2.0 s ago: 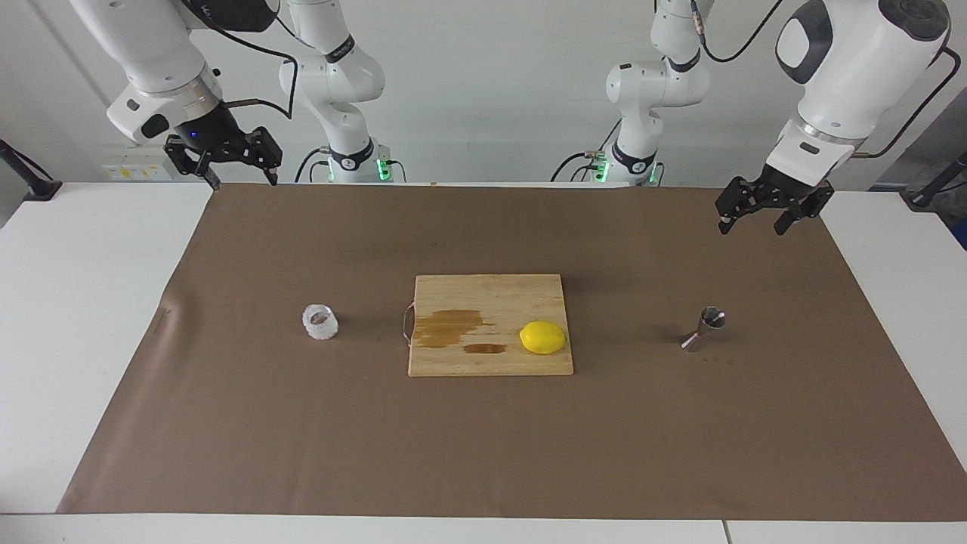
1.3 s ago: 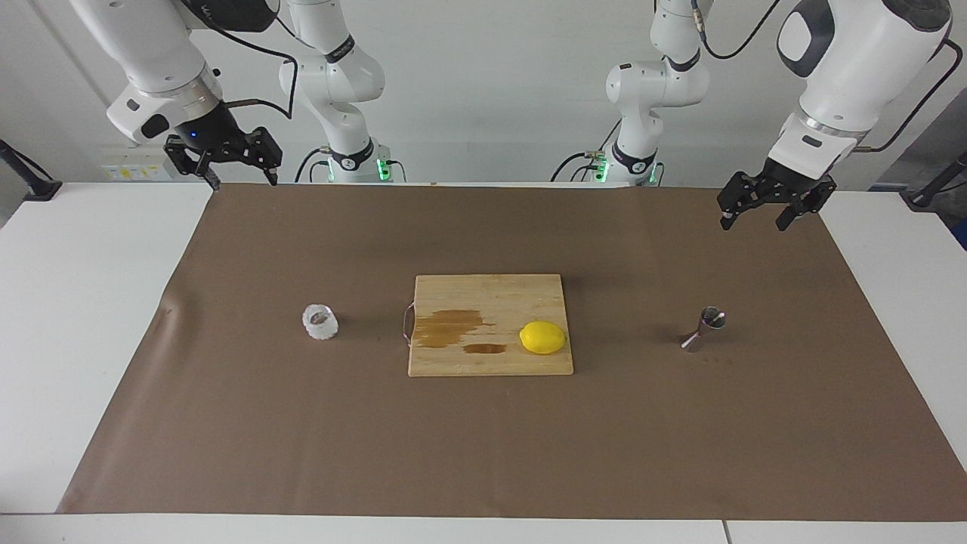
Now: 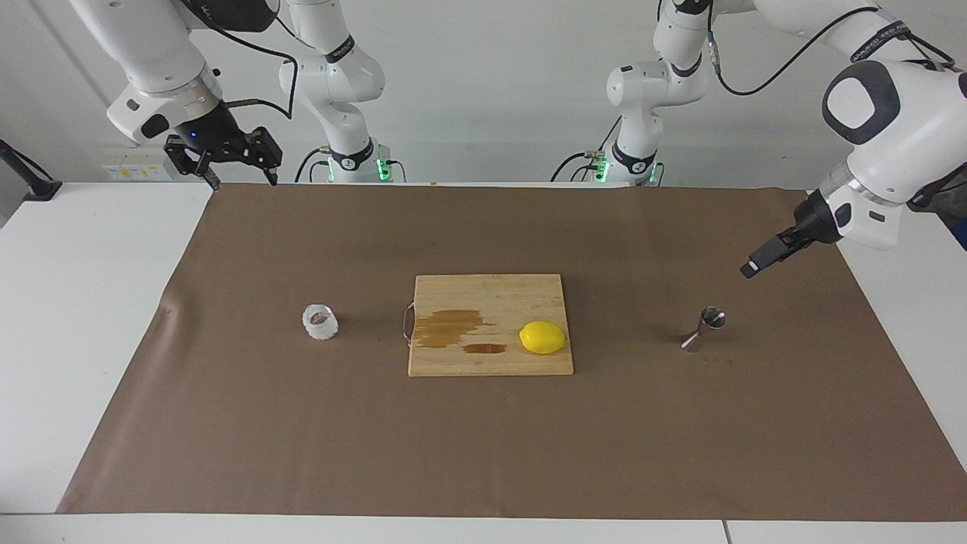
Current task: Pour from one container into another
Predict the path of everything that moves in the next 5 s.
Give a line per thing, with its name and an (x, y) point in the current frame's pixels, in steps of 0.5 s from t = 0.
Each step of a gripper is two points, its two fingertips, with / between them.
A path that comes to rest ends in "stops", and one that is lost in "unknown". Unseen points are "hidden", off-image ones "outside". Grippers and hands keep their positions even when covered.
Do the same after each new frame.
metal jigger: (703, 328) (703, 328) (703, 328) (703, 328) (703, 328) (703, 328) (702, 328) (700, 328) (700, 328) (672, 319) (614, 309)
robot's left gripper: (748, 289)/(764, 267) (748, 298)/(735, 267) (754, 310)/(722, 277) (745, 319)/(710, 288) (730, 329)/(694, 299) (729, 331)/(693, 301) (721, 331)/(693, 308) (715, 329)/(696, 314) (715, 329)/(697, 314) (685, 324)/(667, 306) (605, 320)/(589, 300)

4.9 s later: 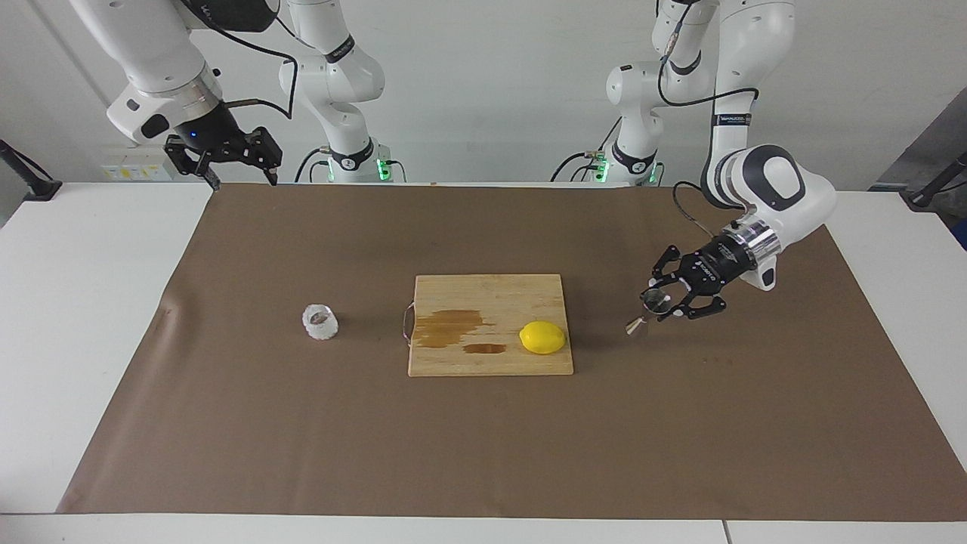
metal jigger: (647, 313) (530, 299) (486, 296) (458, 300) stops
robot's left gripper: (629, 320)/(613, 300) (531, 305)/(515, 287) (471, 302)/(459, 285) (453, 308)/(443, 292) (446, 307)/(438, 290) (447, 309)/(440, 293) (450, 311)/(443, 295) (454, 314)/(443, 291) (460, 317)/(446, 284) (462, 314)/(453, 281) (493, 314)/(489, 277)

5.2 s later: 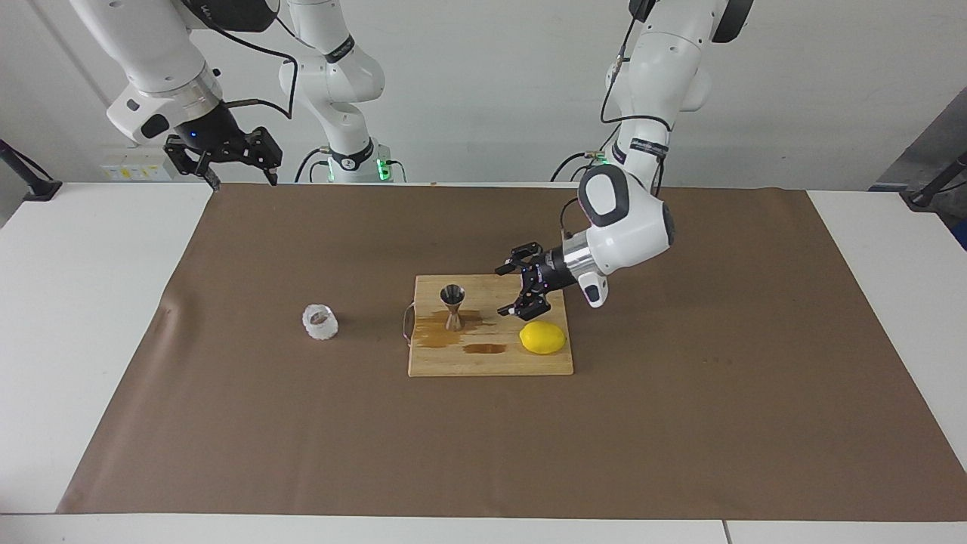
robot's left gripper: (519, 309)/(517, 272) (572, 305)/(578, 273) (634, 309)/(651, 282) (674, 295)/(707, 280) (705, 260)/(753, 257) (734, 233)/(787, 232) (736, 214)/(789, 216) stops
robot's right gripper: (219, 186)/(272, 181) (219, 186)/(272, 181) (210, 185)/(263, 180) (215, 219)/(266, 198) (248, 259)/(277, 226) (290, 311)/(300, 276) (304, 320)/(313, 285) (309, 339)/(321, 304) (320, 344)/(331, 309) stops

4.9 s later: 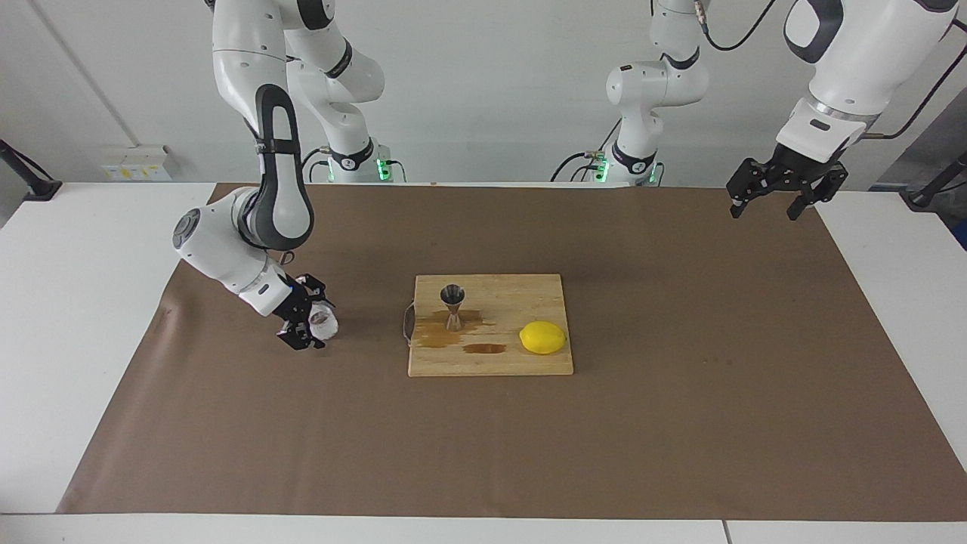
small clear glass cup: (320, 322) (320, 323) (335, 319) (356, 311) (376, 302) (404, 290) (418, 287) (420, 291) stops
robot's right gripper: (322, 346)/(331, 311) (323, 341)/(329, 320) (342, 339)/(348, 317) (361, 331)/(368, 309) (378, 315)/(387, 292) (405, 306)/(412, 285) (414, 308)/(419, 287) (419, 314)/(422, 294) stops

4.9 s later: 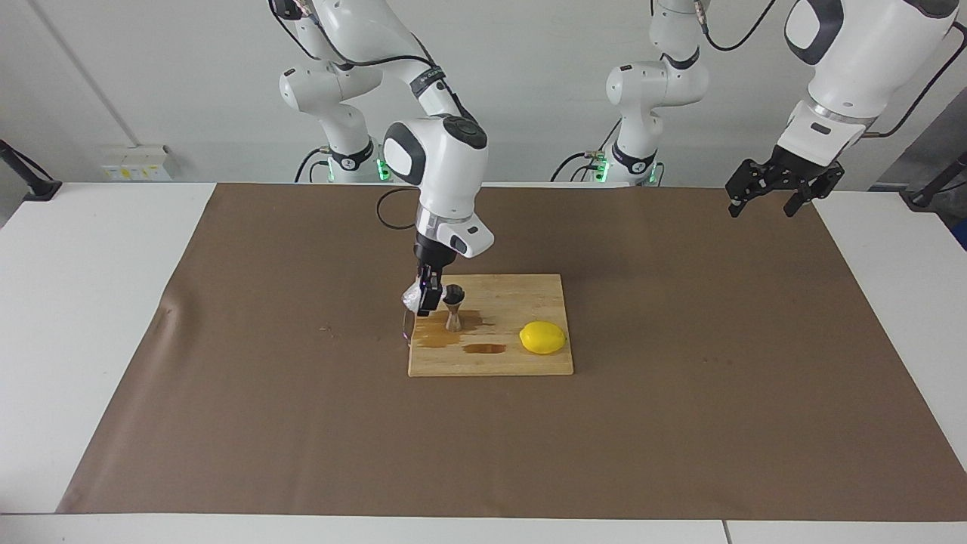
small clear glass cup: (423, 295) (425, 294) (426, 293) (426, 293) (426, 293) (426, 293) (426, 293) (417, 293) (386, 301) (337, 308) (311, 306)
robot's right gripper: (422, 316)/(421, 297) (427, 314)/(425, 295) (427, 314)/(424, 296) (427, 314)/(424, 296) (427, 314)/(424, 295) (426, 314)/(424, 296) (427, 315)/(429, 296) (413, 313)/(419, 294) (384, 321)/(394, 299) (335, 329)/(348, 306) (305, 324)/(317, 302)

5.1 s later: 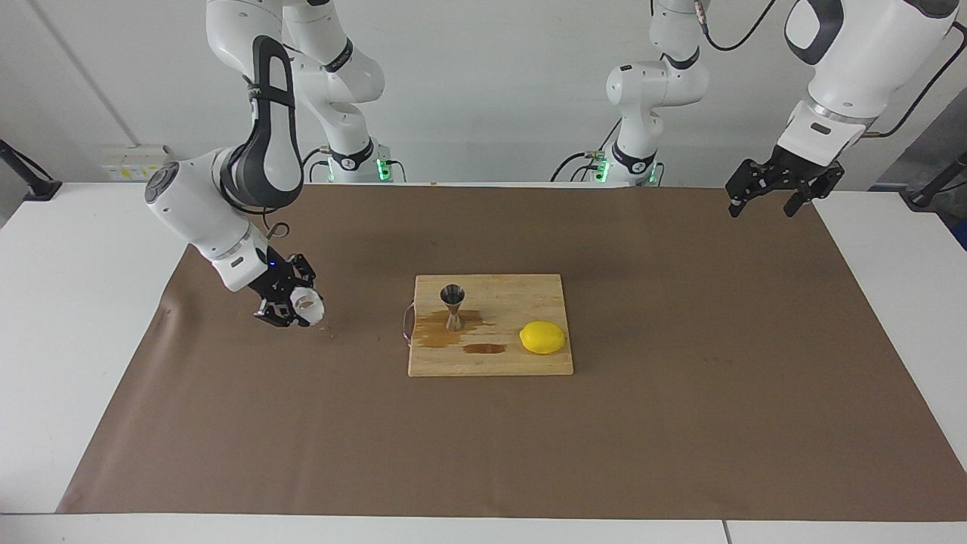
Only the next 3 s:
robot's right gripper: (305, 323)/(316, 301) (312, 325)/(321, 304) (304, 336)/(318, 302) (305, 311)/(323, 275) (275, 272)/(312, 244) (279, 241)/(323, 237) (239, 202)/(288, 204)

